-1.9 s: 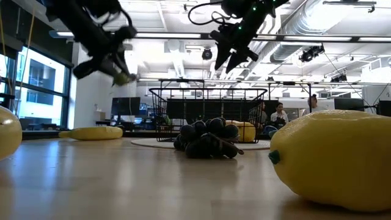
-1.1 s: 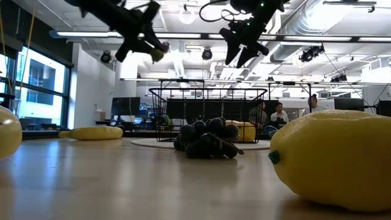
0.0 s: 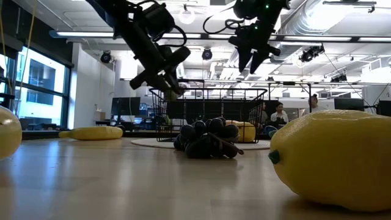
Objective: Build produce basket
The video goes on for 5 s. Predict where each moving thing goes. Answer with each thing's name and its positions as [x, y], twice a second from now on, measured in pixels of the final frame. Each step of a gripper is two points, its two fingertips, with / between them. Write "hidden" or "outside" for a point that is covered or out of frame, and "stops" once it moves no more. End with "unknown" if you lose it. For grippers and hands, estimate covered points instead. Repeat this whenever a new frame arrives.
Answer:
small round green vegetable: [171, 95] [173, 112] [170, 134] stops
robot's left gripper: [173, 95]/[178, 93] [171, 96]/[180, 92] [172, 80]/[180, 75] [159, 62]/[166, 58] stops
robot's right gripper: [240, 72]/[250, 74] [244, 74]/[253, 75] [255, 78]/[264, 78] [276, 71]/[286, 69] [291, 84]/[304, 84] [290, 103]/[304, 105] [295, 123]/[311, 125] [297, 135]/[313, 137] [300, 140]/[309, 141] [298, 127]/[305, 128] [269, 84]/[274, 85]

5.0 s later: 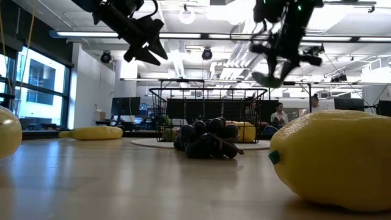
green cucumber: [266, 80] [231, 46] [202, 51] [192, 73] [187, 65] [181, 56] [177, 51] [177, 52] [176, 56] [172, 63] [171, 81]
robot's left gripper: [158, 63]/[165, 58] [162, 61]/[168, 54] [161, 61]/[168, 55] [155, 66]/[162, 63] [163, 61]/[168, 54] [168, 55]/[174, 42] [171, 49]/[177, 36] [173, 45]/[175, 40] [170, 51]/[173, 46] [168, 54]/[171, 50] [173, 69]/[177, 66]
robot's right gripper: [269, 84]/[274, 85] [231, 53]/[235, 56] [199, 58]/[203, 62] [190, 77]/[194, 81] [190, 70]/[194, 74] [183, 63]/[187, 67] [179, 58]/[183, 62] [178, 56]/[183, 63] [189, 55]/[198, 67] [203, 51]/[212, 63] [207, 59]/[217, 68]

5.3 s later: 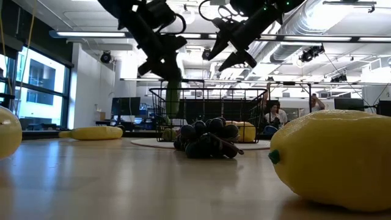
green cucumber: [173, 98] [177, 114] [178, 121] [179, 127] [181, 133] stops
robot's left gripper: [174, 83]/[179, 81] [174, 90]/[181, 87] [172, 82]/[180, 79] [163, 56]/[169, 53] [157, 49]/[162, 45] [161, 43]/[166, 36] [150, 27]/[155, 13] [122, 35]/[128, 22] stops
robot's right gripper: [208, 60]/[218, 70] [212, 64]/[222, 73] [220, 66]/[231, 74] [243, 60]/[255, 67] [249, 50]/[263, 61] [261, 29]/[272, 46] [269, 2]/[270, 29] outside/[271, 22] [332, 0]/[283, 46] [379, 76]/[307, 109] outside/[319, 154]

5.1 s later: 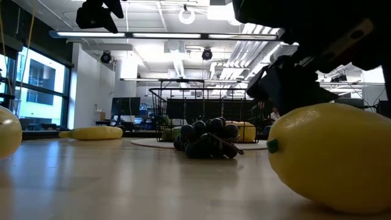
yellow lemon: [338, 157] [312, 139] [257, 92] [225, 58] [225, 64] [229, 87] [234, 101] [238, 112] hidden hidden hidden
robot's left gripper: [120, 34]/[125, 22] [116, 36]/[121, 24] [105, 41]/[109, 32] [103, 40]/[107, 31] [102, 40]/[104, 30] [98, 42]/[104, 29] [67, 31]/[80, 13] outside/[11, 2] outside outside outside
robot's right gripper: outside/[323, 161] [363, 146]/[330, 158] [273, 85]/[264, 94] [224, 49]/[226, 54] [227, 60]/[230, 62] [233, 96]/[235, 96] [238, 109]/[240, 110] [239, 111]/[242, 112] stops

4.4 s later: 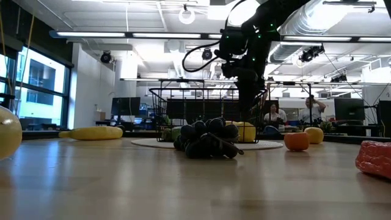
round red-orange fruit: hidden hidden hidden hidden [17, 26] [78, 38] [139, 51] [190, 67] [198, 94] [202, 110] hidden
robot's left gripper: outside outside outside outside [52, 46]/[71, 34] [147, 51]/[156, 43] [181, 50]/[186, 44] [192, 75]/[197, 73] [198, 102]/[203, 101] [199, 105]/[206, 103] [200, 96]/[205, 95]
robot's right gripper: [241, 111]/[244, 112] [241, 111]/[245, 112] [244, 109]/[247, 109] [245, 81]/[249, 84] [253, 69]/[258, 76] [248, 63]/[256, 72] [246, 59]/[259, 69] [258, 59]/[276, 67] [275, 52]/[300, 61] [304, 58]/[346, 69] [334, 82]/outside

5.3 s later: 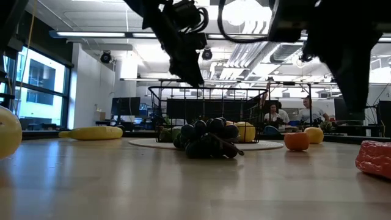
red slab of toy meat: [380, 159] [383, 159] [365, 132] [283, 77] [222, 45] [200, 53] [190, 71] [183, 89] [176, 106] [175, 114] [173, 122]
robot's left gripper: [197, 86]/[201, 84] [196, 68]/[201, 65] [186, 71]/[189, 68] [176, 56]/[179, 52] [158, 49]/[162, 45] [137, 46]/[144, 43] [119, 55]/[127, 54] [111, 63]/[120, 62] [112, 62]/[120, 61] [114, 61]/[121, 59] [115, 49]/[116, 42]
robot's right gripper: [359, 112]/outside [375, 173]/outside [351, 141]/[364, 144] [255, 71]/[261, 74] [214, 41]/[217, 44] [202, 37]/[204, 39] [186, 67]/[188, 70] [177, 93]/[180, 97] [174, 94]/[180, 101] [175, 88]/[183, 99] [188, 65]/[197, 75]

